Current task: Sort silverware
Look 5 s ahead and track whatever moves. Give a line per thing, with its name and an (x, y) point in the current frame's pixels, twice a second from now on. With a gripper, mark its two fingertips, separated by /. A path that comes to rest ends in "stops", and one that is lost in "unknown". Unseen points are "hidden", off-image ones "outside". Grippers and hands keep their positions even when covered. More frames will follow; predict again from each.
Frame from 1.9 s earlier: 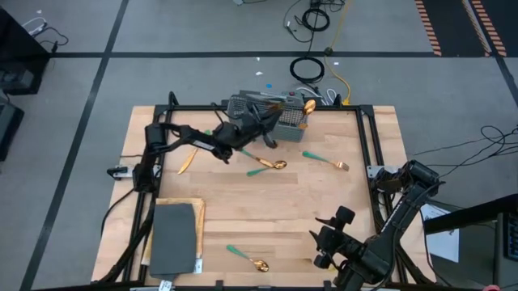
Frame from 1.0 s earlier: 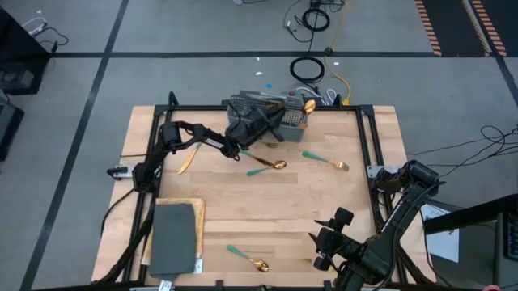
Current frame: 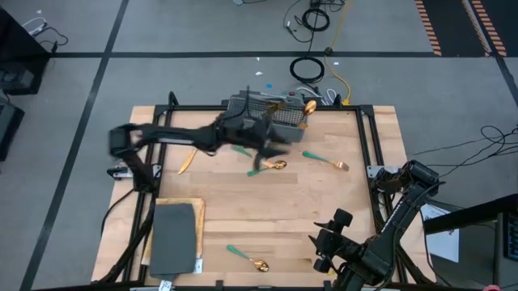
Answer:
gold spoon with green handle: (248, 259) (248, 259) (248, 259) (248, 259) (248, 259) (248, 259) (248, 258) (248, 258) (249, 256) (253, 245) (261, 222)
robot's left gripper: (291, 144)/(289, 153) (241, 216)/(236, 224) (244, 243)/(239, 250) (251, 248)/(246, 255) (251, 259)/(246, 266) (252, 259)/(247, 266) (251, 260)/(246, 267) (254, 255)/(250, 262) (255, 257)/(251, 263) (257, 253)/(257, 254) (269, 224)/(269, 224)
robot's right gripper: (309, 234)/(314, 223) (304, 232)/(309, 221) (293, 250)/(295, 238) (295, 256)/(297, 243) (295, 256)/(297, 244) (295, 257)/(297, 245) (295, 258)/(297, 245) (297, 263)/(299, 249) (297, 264)/(299, 251) (297, 264)/(299, 251) (296, 258)/(299, 245)

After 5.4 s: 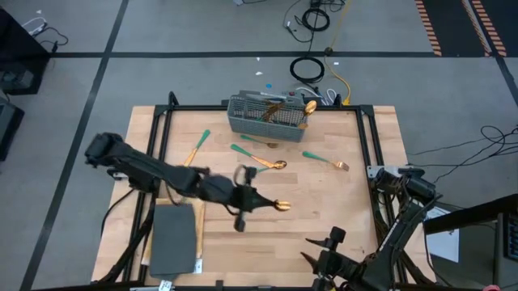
gold spoon with green handle: (268, 203) (261, 174) (258, 148) (270, 112) (276, 112) (286, 110) (294, 110) (296, 111) (300, 114) (303, 117) (303, 117)
robot's left gripper: (273, 202)/(273, 203) (267, 175)/(267, 176) (264, 148)/(263, 149) (277, 114)/(277, 114) (284, 105)/(284, 105) (296, 105)/(297, 106) (304, 107)/(304, 107) (303, 109)/(303, 109) (302, 110)/(305, 112) (305, 113)/(307, 116) (307, 106)/(309, 111)
robot's right gripper: (301, 252)/(306, 240) (314, 233)/(319, 223) (342, 190)/(344, 187) (338, 186)/(339, 184) (336, 190)/(337, 188) (336, 191)/(337, 189) (334, 195)/(335, 193) (334, 195)/(335, 193) (333, 196)/(334, 194) (333, 197)/(334, 195) (329, 190)/(330, 188)

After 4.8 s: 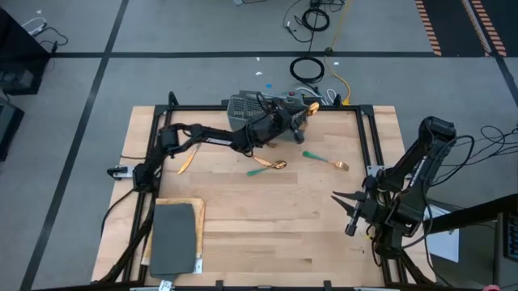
gold knife with green handle: (194, 151) (194, 151) (194, 151) (194, 151) (194, 151) (194, 151) (216, 168) (253, 196) (265, 199) stops
robot's left gripper: (306, 106)/(308, 109) (269, 104)/(270, 109) (214, 131)/(215, 135) (191, 118)/(193, 120) (186, 128)/(186, 128) (194, 143)/(194, 143) (208, 156)/(208, 156) (244, 182)/(244, 182) (247, 172)/(247, 172) (218, 149)/(218, 150) (200, 150)/(200, 151)
robot's right gripper: (332, 196)/(333, 193) (325, 178)/(327, 176) (303, 179)/(307, 172) (296, 181)/(300, 172) (294, 183)/(298, 174) (293, 189)/(297, 180) (293, 194)/(296, 184) (292, 193)/(295, 183) (276, 200)/(278, 190) (262, 202)/(263, 188) (259, 199)/(260, 188)

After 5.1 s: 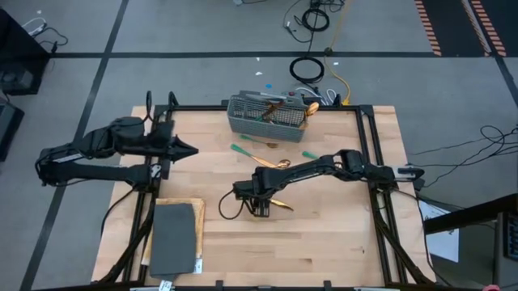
gold knife with green handle: (266, 200) (265, 197) (267, 184) (266, 185) (266, 185) (267, 183) (266, 180) (258, 177) (246, 144) (239, 111) (248, 96)
robot's left gripper: (198, 150)/(198, 151) (196, 151)/(196, 152) (195, 151)/(195, 152) (195, 152)/(195, 153) (194, 153)/(194, 154) (194, 153)/(194, 154) (194, 153)/(194, 154) (192, 152)/(192, 152) (186, 147)/(186, 148) stops
robot's right gripper: (261, 199)/(261, 189) (262, 196)/(262, 196) (255, 188)/(255, 188) (263, 182)/(264, 174) (262, 183)/(264, 174) (267, 180)/(267, 179) (263, 183)/(263, 183) (257, 182)/(257, 182) (238, 145)/(238, 145) (238, 104)/(238, 104) (244, 89)/(244, 89)

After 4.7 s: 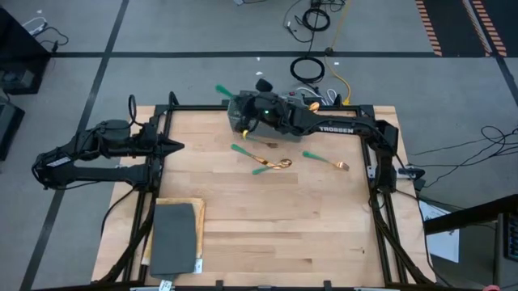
gold knife with green handle: (239, 102) (252, 96) (253, 102) (252, 109) (249, 108) (247, 107) stops
gold spoon with green handle: (274, 167) (274, 167) (274, 167) (274, 167) (274, 167) (274, 167) (274, 167) (274, 167) hidden hidden (310, 112)
robot's right gripper: (236, 97)/(236, 97) (252, 89)/(252, 89) (253, 100)/(253, 99) (252, 102)/(254, 100) (247, 123)/(250, 117) (272, 160)/(272, 154) (278, 169)/(277, 163) (278, 170)/(278, 169) (277, 170)/(277, 170) (303, 122)/(303, 122) (310, 100)/(310, 100)

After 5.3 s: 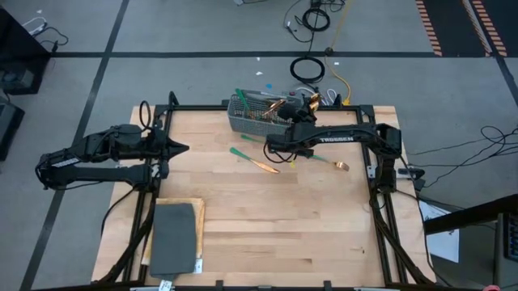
robot's right gripper: (307, 103)/(307, 103) (309, 110)/(309, 110) (311, 116)/(309, 114) (308, 109)/(305, 104) (257, 102)/(261, 95) (243, 110)/(248, 104) (248, 111)/(252, 105) (248, 111)/(252, 106) (253, 112)/(253, 112) (245, 114)/(245, 113) (235, 99)/(237, 89)

